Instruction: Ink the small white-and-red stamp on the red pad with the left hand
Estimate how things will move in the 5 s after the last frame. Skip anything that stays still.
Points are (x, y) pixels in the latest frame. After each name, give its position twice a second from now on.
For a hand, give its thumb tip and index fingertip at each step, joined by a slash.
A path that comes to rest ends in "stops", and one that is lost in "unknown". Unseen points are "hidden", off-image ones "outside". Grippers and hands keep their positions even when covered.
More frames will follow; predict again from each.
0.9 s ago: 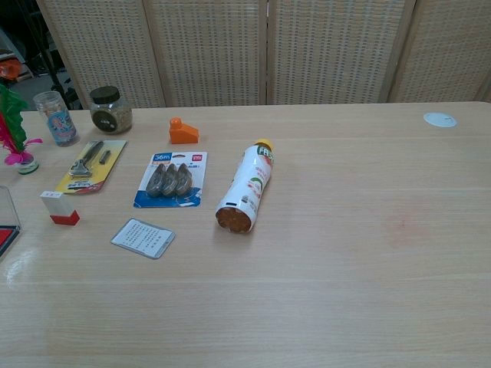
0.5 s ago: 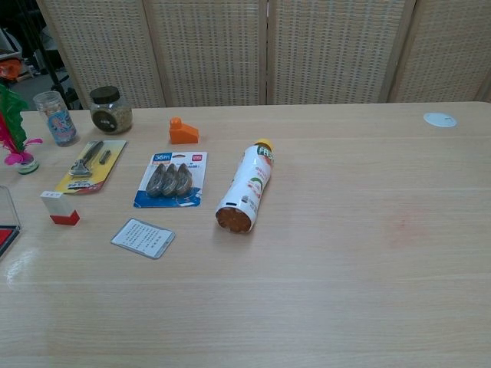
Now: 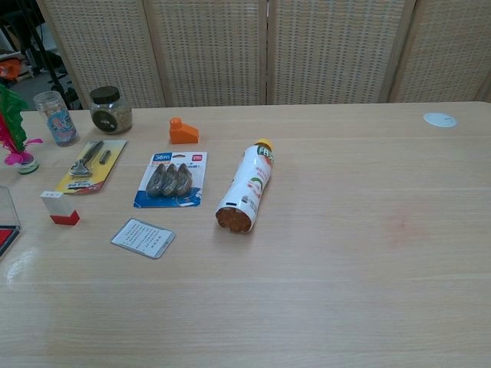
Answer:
small white-and-red stamp: (60, 208) (60, 208) (60, 208) (60, 208) (60, 208) (60, 208) (55, 192) hidden hidden hidden hidden
left robot hand: outside (4, 200)/(27, 165) (18, 200)/(36, 172) (38, 200)/(48, 182) (49, 202)/(58, 188) (54, 202)/(59, 192) (47, 187)/(52, 177) outside outside outside outside

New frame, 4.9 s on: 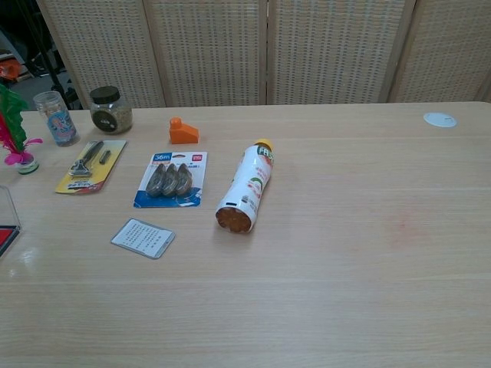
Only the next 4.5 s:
small white-and-red stamp: hidden hidden hidden hidden hidden (28, 184) (45, 209) (52, 217) (54, 221) (50, 226)
left robot hand: outside outside outside outside outside (19, 180)/(26, 169) (38, 205)/(44, 194) (45, 213)/(51, 202) (47, 216)/(56, 204) (44, 218)/(56, 207)

